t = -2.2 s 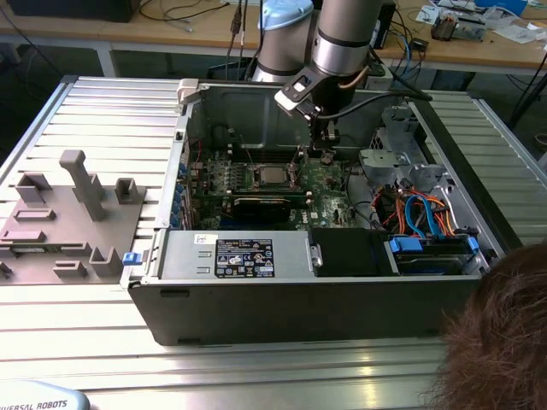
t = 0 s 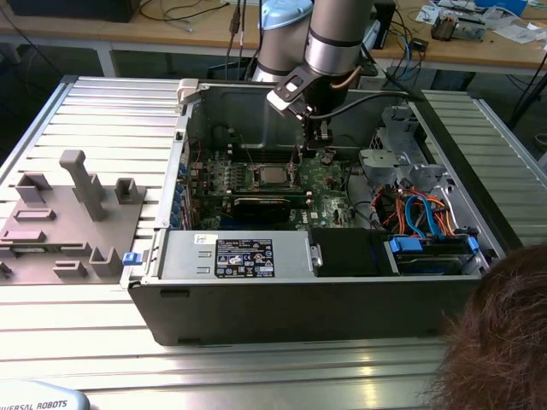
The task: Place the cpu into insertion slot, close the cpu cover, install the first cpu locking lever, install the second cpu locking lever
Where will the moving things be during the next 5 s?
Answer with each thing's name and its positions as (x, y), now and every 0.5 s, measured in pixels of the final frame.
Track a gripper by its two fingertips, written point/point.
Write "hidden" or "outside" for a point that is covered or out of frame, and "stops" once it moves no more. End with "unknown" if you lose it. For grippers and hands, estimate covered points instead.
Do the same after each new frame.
gripper: (309, 157)/(309, 156) (307, 157)/(307, 156) (306, 157)/(306, 156) (305, 157)/(305, 156) (304, 157)/(304, 156) (304, 157)/(303, 157) (303, 157)/(303, 157) (302, 157)/(302, 157) (301, 157)/(301, 157) stops

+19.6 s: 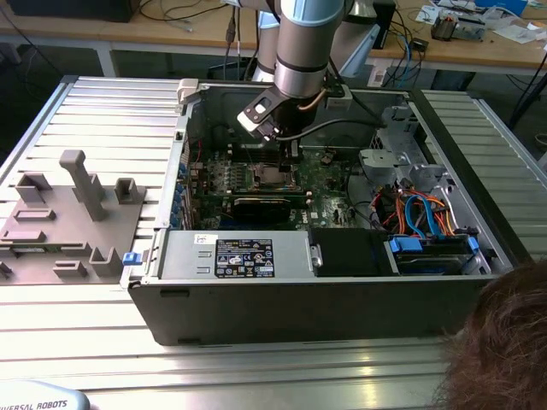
gripper: (284, 172)/(284, 171) (284, 172)/(284, 172) (284, 172)/(284, 172) (283, 173)/(283, 172) (283, 173)/(283, 173) (283, 173)/(283, 173) (282, 174)/(282, 174) (282, 174)/(282, 174) (279, 175)/(279, 174) (266, 175)/(266, 174) (264, 175)/(264, 175)

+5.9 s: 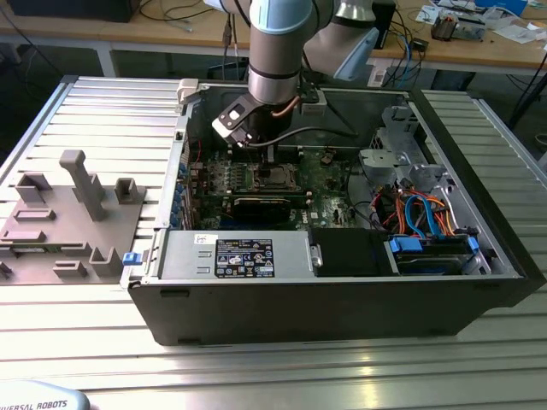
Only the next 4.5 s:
gripper: (264, 177)/(264, 177) (268, 177)/(268, 177) (272, 174)/(272, 174) (272, 172)/(272, 172) (272, 171)/(272, 170) (272, 170)/(272, 169) stops

